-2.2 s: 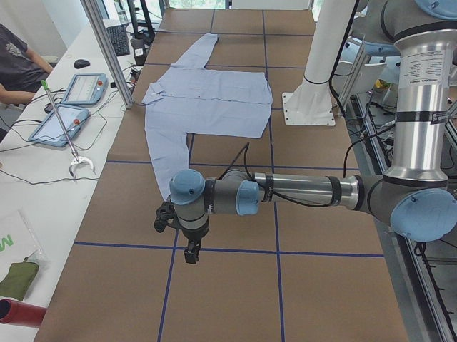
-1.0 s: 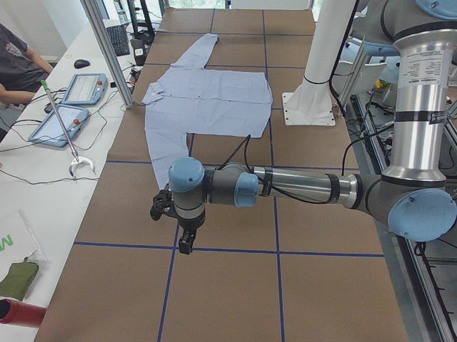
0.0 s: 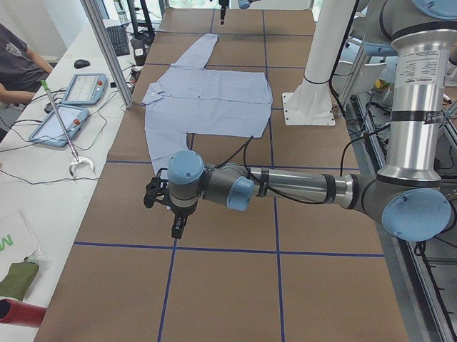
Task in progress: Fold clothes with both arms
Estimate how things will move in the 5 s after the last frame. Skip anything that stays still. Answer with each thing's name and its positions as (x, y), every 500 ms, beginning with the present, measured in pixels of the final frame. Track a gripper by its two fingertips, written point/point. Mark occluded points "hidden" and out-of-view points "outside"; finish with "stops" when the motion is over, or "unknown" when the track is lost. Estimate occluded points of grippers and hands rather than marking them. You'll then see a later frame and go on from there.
robot's left gripper: (179, 234)/(187, 209) (178, 226)/(186, 202) (179, 224)/(187, 200) (178, 223)/(187, 199) (178, 222)/(187, 198) (178, 222)/(186, 198) (178, 221)/(186, 197) (178, 220)/(186, 197) (178, 218)/(187, 194) stops
robot's right gripper: (223, 25)/(224, 20) (217, 33)/(217, 27) (217, 35)/(217, 30) (217, 37)/(217, 33) stops

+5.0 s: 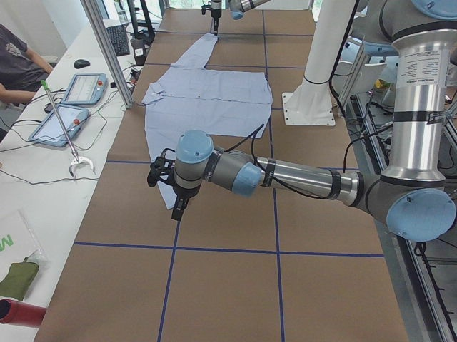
robot's left gripper: (178, 216)/(187, 193) (178, 216)/(187, 193) (178, 215)/(187, 192) (178, 214)/(187, 190) (178, 213)/(187, 190) (178, 213)/(187, 190) (178, 214)/(187, 190) (179, 215)/(188, 191) (183, 220)/(191, 196) (185, 223)/(192, 199) (185, 223)/(193, 199)
robot's right gripper: (217, 36)/(217, 34) (217, 37)/(217, 34) (218, 37)/(218, 35) (218, 38)/(218, 35) (218, 38)/(218, 37) (217, 35)/(217, 35) (210, 28)/(210, 28) (200, 31)/(200, 31) (190, 44)/(190, 44) (182, 61)/(182, 61) (184, 77)/(184, 77)

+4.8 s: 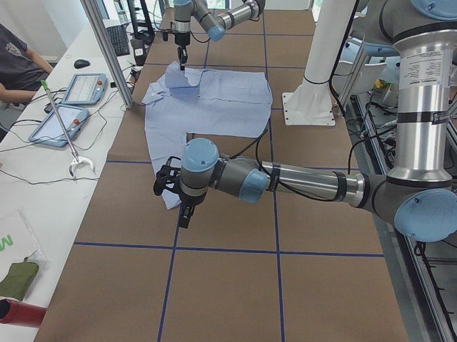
robot's left gripper: (185, 223)/(193, 199) (185, 224)/(193, 200) (185, 224)/(193, 200) (184, 224)/(190, 199) (186, 215)/(188, 191) (191, 212)/(189, 190) (193, 205)/(189, 185) (185, 201)/(181, 183) (183, 202)/(180, 187) (183, 203)/(181, 191) (183, 202)/(181, 194)
robot's right gripper: (183, 71)/(183, 70) (184, 90)/(184, 90) (186, 101)/(183, 95) (188, 98)/(185, 89) (196, 73)/(194, 63) (205, 45)/(203, 36) (213, 32)/(210, 24) (219, 29)/(216, 22) stops

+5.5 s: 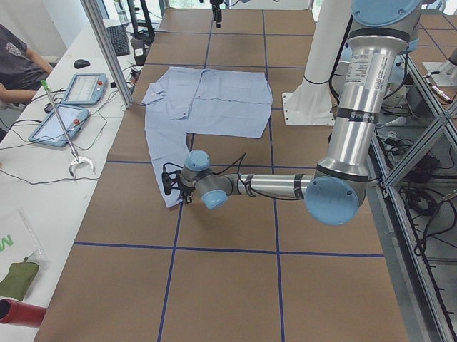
light blue long-sleeved shirt: (200, 113) (201, 111) (202, 109) (204, 106) (205, 102) stops
robot's left gripper: (182, 198)/(182, 195) (181, 181)/(181, 181) (175, 138)/(175, 138) (176, 100)/(176, 99) (177, 65)/(177, 65) (187, 53)/(187, 53) (194, 63)/(194, 62) (212, 70)/(212, 69) (218, 68)/(215, 58) (218, 74)/(214, 60) (217, 89)/(215, 74)
robot's right gripper: (219, 29)/(216, 22) (219, 29)/(216, 22) (224, 27)/(221, 20) (227, 25)/(225, 18) (229, 24)/(227, 18) (229, 24)/(227, 17) (228, 25)/(227, 18) (228, 25)/(227, 18) (228, 25)/(226, 18) (226, 27)/(225, 21) (230, 44)/(231, 39)

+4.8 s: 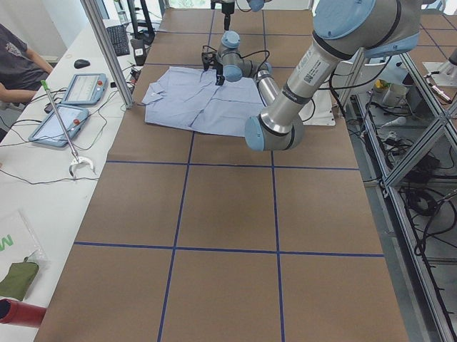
robot's left gripper: (217, 85)/(214, 70) (217, 95)/(216, 80) (217, 98)/(216, 83) (217, 98)/(216, 82) (217, 97)/(217, 81) (217, 97)/(217, 81) (217, 97)/(217, 81) (217, 97)/(217, 81) (217, 97)/(217, 81) (217, 97)/(217, 81) (219, 105)/(218, 89)
robot's right gripper: (227, 37)/(227, 32) (238, 58)/(240, 53) (252, 71)/(253, 64) (257, 73)/(258, 66) (260, 76)/(261, 69) (261, 76)/(261, 71) stops

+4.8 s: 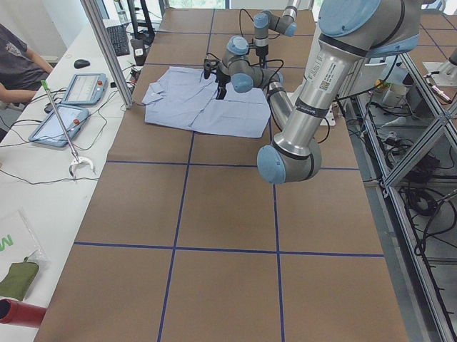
robot's left gripper: (217, 99)/(217, 84) (224, 116)/(223, 101) (240, 131)/(239, 117) (248, 134)/(248, 121) (250, 137)/(250, 125) (251, 140)/(251, 129) (251, 139)/(251, 130) (252, 140)/(252, 131) stops

